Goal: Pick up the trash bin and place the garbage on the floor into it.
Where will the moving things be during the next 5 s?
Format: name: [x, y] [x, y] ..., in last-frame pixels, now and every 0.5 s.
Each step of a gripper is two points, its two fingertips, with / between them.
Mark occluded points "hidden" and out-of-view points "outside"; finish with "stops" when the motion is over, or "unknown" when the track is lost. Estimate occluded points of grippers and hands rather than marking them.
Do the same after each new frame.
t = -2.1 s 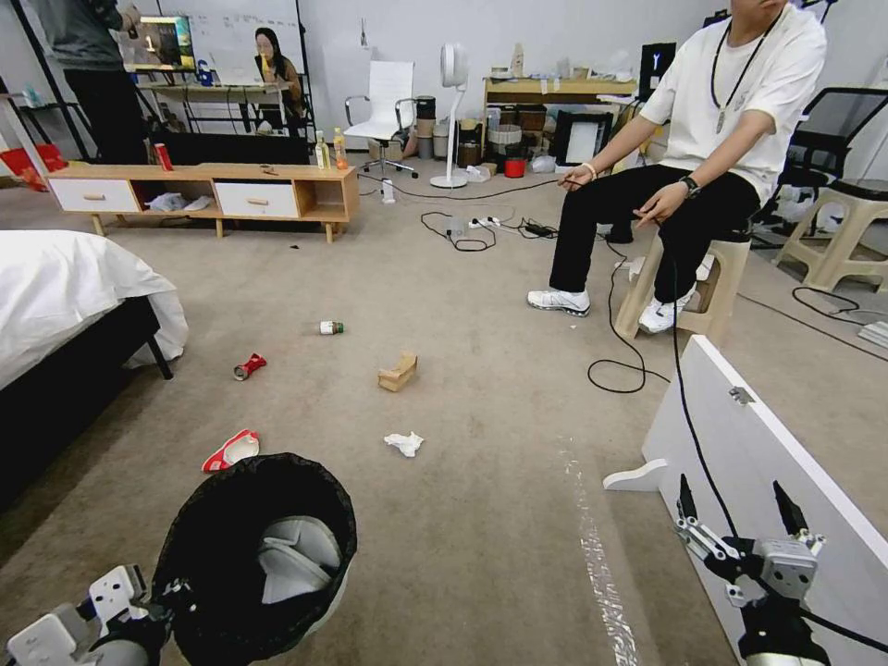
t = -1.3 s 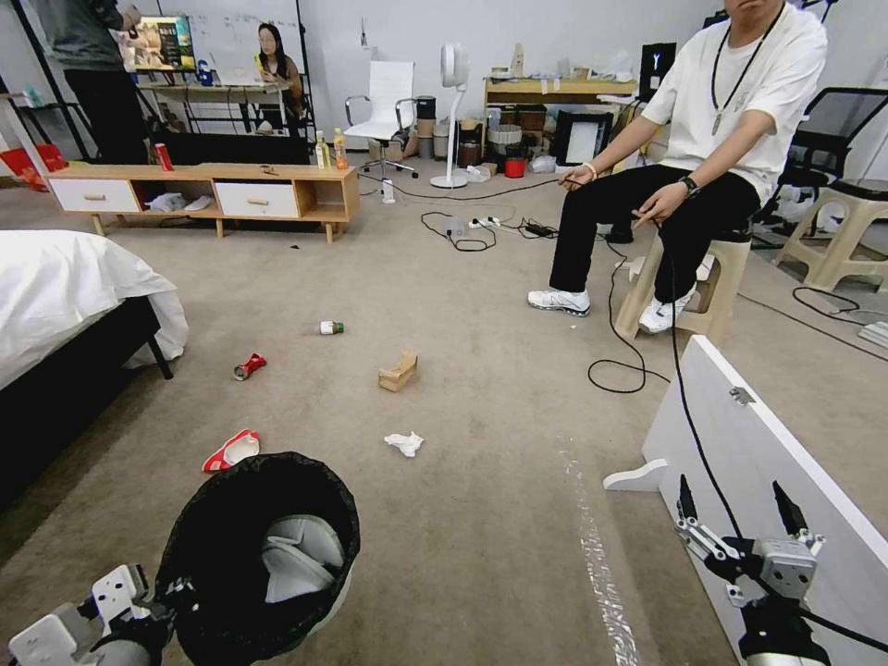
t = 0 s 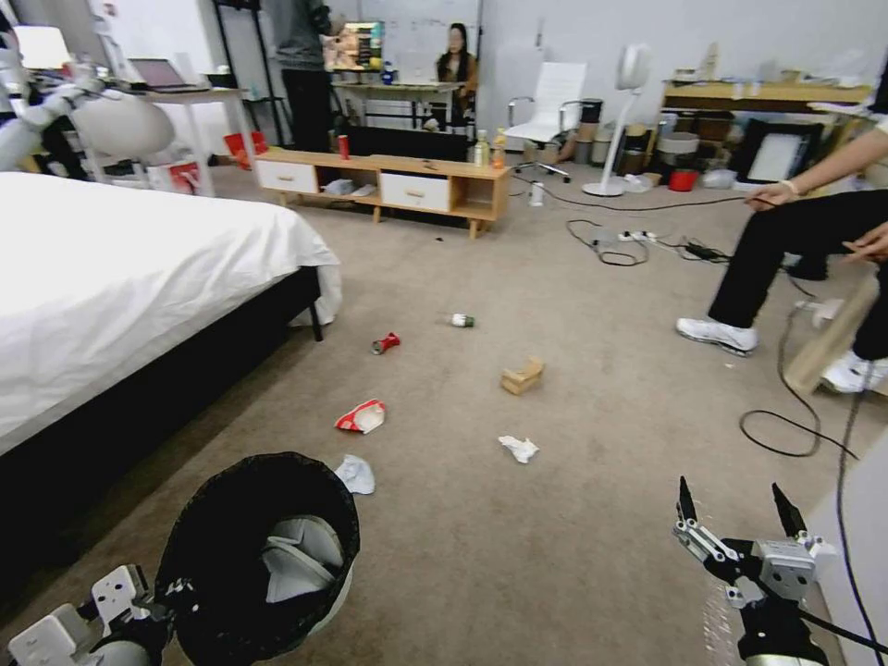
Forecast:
crumpled white tissue: [519, 448] [541, 452] [545, 453] [555, 456] [558, 458] [570, 484] [579, 514] [587, 540] [593, 563] stops
light blue face mask: [354, 475] [375, 470] [378, 470] [389, 469] [390, 469] [390, 498] [386, 530] [383, 557] [380, 583] stops

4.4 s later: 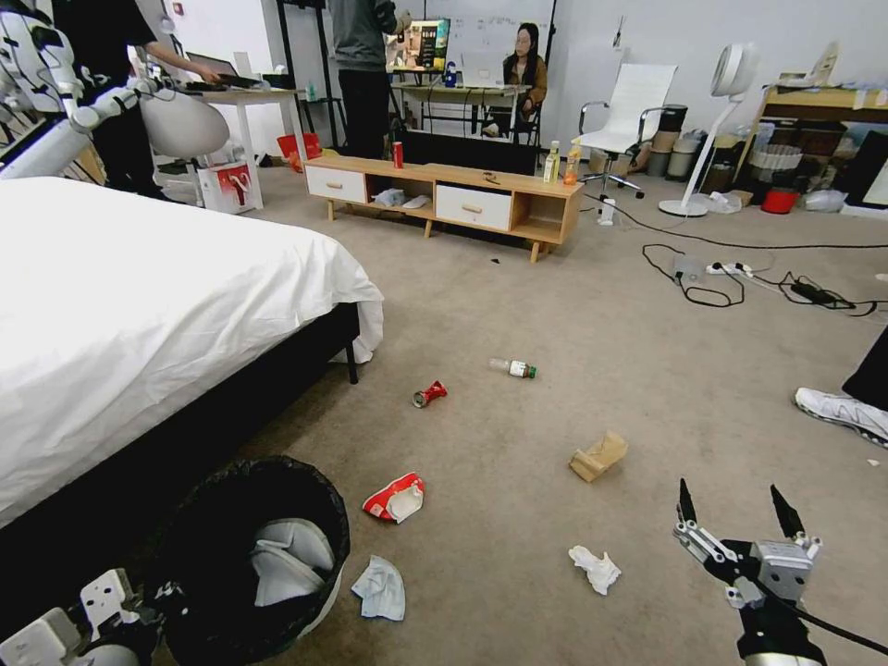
black-lined trash bin: [247, 562] [253, 565] [258, 567] [260, 571] [263, 576] [265, 582] [264, 589] [261, 593] [254, 595] stops
robot's left gripper: [178, 581]/[180, 580] [179, 583]/[181, 582] [189, 588]/[191, 587] [193, 588]/[194, 587] [195, 592]/[197, 591] [194, 601]/[196, 600] [192, 608]/[193, 607] [189, 612]/[191, 611] [181, 617]/[182, 615] stops
robot's right gripper: [774, 496]/[684, 487] [768, 495]/[679, 488] [733, 529]/[659, 510] [772, 485]/[690, 479] [724, 519]/[654, 524] [679, 572]/[620, 583] [655, 575]/[601, 586] [611, 571]/[562, 578] [600, 572]/[553, 577] [613, 575]/[565, 580] [612, 576]/[565, 580]

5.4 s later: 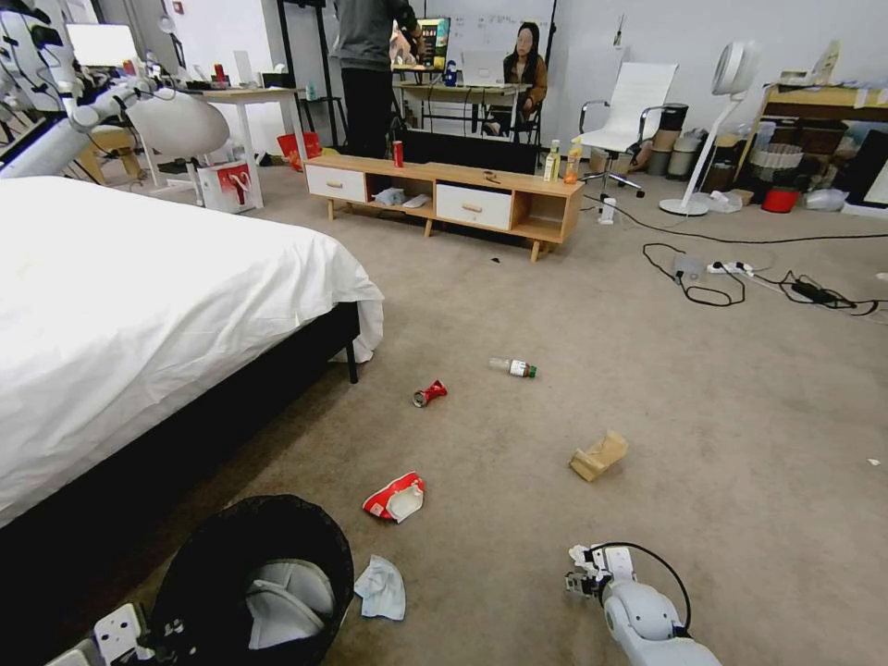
black-lined trash bin: [251, 598] [250, 599] [251, 599] [257, 589] [264, 577] [275, 566] [292, 559] stops
crumpled white tissue: [595, 569] [592, 567] [590, 566] [593, 531] [598, 488] [567, 442] [481, 392] [363, 398] [280, 493] [294, 537] [320, 534]
robot's left gripper: [177, 619]/[179, 618] [177, 621]/[179, 620] [174, 623]/[176, 622] [179, 622]/[180, 621] [182, 620]/[184, 618] [195, 595]/[197, 594] [210, 566]/[211, 565] [230, 562]/[231, 561] stops
robot's right gripper: [615, 575]/[568, 577] [611, 570]/[580, 572] [588, 569]/[582, 570] [590, 578]/[590, 578] [604, 571]/[604, 571] [613, 495]/[613, 495] [581, 430]/[581, 430] [460, 387]/[460, 387] [317, 455]/[317, 455] [289, 534]/[288, 535] [320, 540]/[320, 540]

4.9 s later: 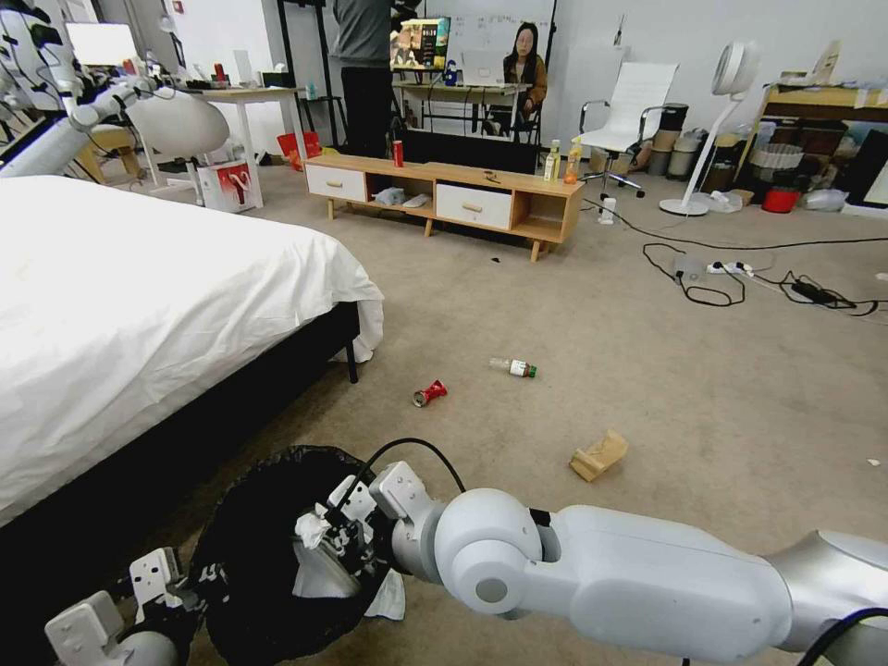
black-lined trash bin: [291, 554] [291, 554] [289, 555] [288, 557] [273, 561] [250, 567] [234, 573] [248, 579] [258, 584] stops
crumpled white tissue: [314, 530] [347, 549] [352, 555] [350, 552] [336, 556] [313, 564] [297, 572] [309, 580] [320, 586] stops
robot's left gripper: [223, 558]/[225, 558] [223, 558]/[224, 557] [222, 560]/[224, 559] [221, 561]/[222, 560] [219, 562]/[221, 562] [220, 564]/[221, 563] [198, 565]/[200, 564] [161, 580]/[163, 579] [157, 590]/[159, 589] [178, 595]/[180, 594] [185, 598]/[186, 597]
robot's right gripper: [314, 544]/[313, 544] [339, 523]/[322, 543] [367, 507]/[321, 556] [358, 504]/[306, 559] [344, 489]/[287, 544] [357, 443]/[295, 495] [483, 319]/[423, 334] [634, 287]/[572, 297] [748, 339]/[664, 348] [727, 405]/[642, 407] [704, 428]/[623, 430]

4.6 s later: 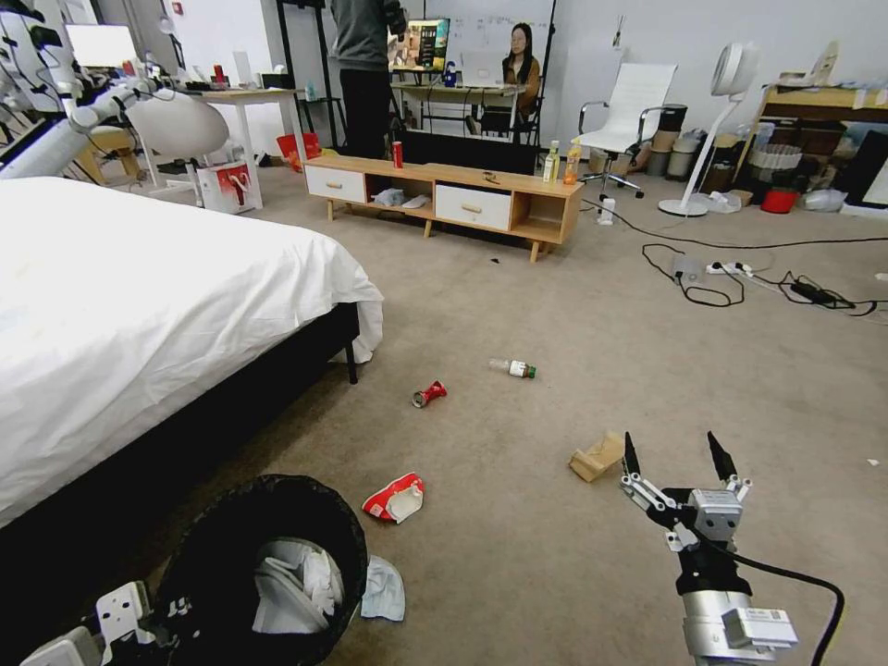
light blue face mask: [380, 590] [400, 587] [420, 584] [436, 583] [446, 583] [461, 584] [484, 586] [493, 587] stops
robot's right gripper: [719, 413]/[636, 415] [704, 433]/[623, 435] [711, 441]/[629, 440] [712, 439]/[631, 438] [713, 439]/[632, 438] [713, 439]/[632, 438] [714, 439]/[633, 437] [714, 442]/[633, 440] [617, 486]/[558, 483] [552, 547]/[499, 537] [532, 556]/[484, 546]

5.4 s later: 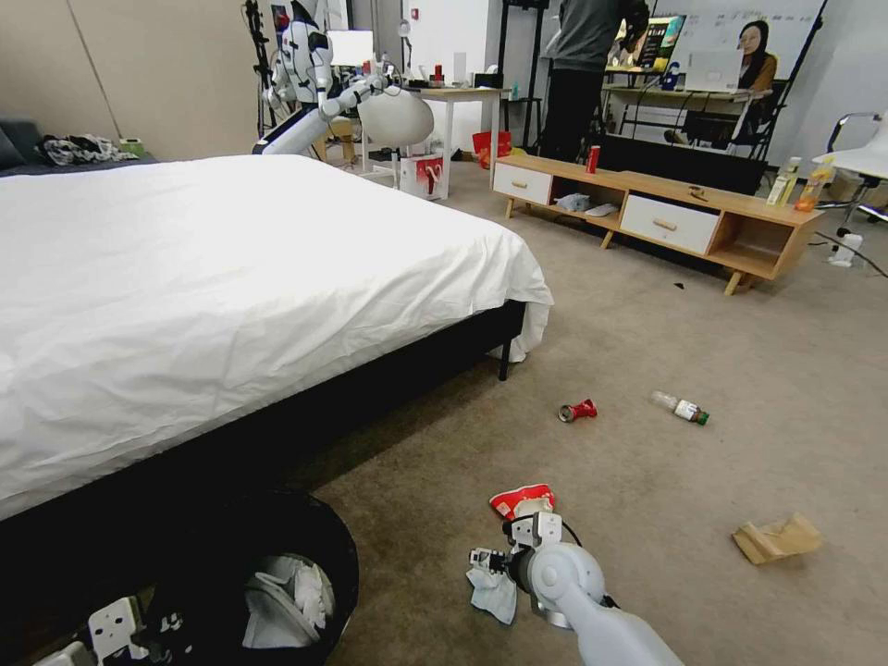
black-lined trash bin: [251, 594] [253, 595] [251, 597] [249, 598] [251, 594] [255, 591] [257, 591] [258, 592] [269, 583] [290, 562] [310, 552]
crumpled white tissue: [314, 595] [315, 595] [312, 598] [311, 599] [313, 595] [315, 591] [317, 590] [319, 591] [329, 582] [350, 559] [367, 549]
light blue face mask: [493, 587] [493, 587] [493, 587] [491, 588] [488, 594] [484, 595] [477, 584] [486, 573] [511, 531] [531, 451] [490, 413]
robot's left gripper: [175, 608]/[177, 607] [177, 612]/[179, 611] [175, 614]/[177, 613] [173, 614]/[175, 613] [176, 611]/[177, 610] [180, 606]/[182, 605] [185, 607]/[187, 606] [186, 608]/[187, 607] [194, 605]/[196, 604] [221, 568]/[223, 567] [245, 547]/[247, 546]
robot's right gripper: [517, 572]/[471, 562] [521, 580]/[476, 570] [521, 589]/[477, 579] [519, 594]/[475, 585] [518, 604]/[481, 599] [495, 615]/[483, 615] [491, 604]/[490, 604] [500, 595]/[500, 595] [534, 544]/[534, 544] [545, 459]/[544, 459] [512, 414]/[512, 414]

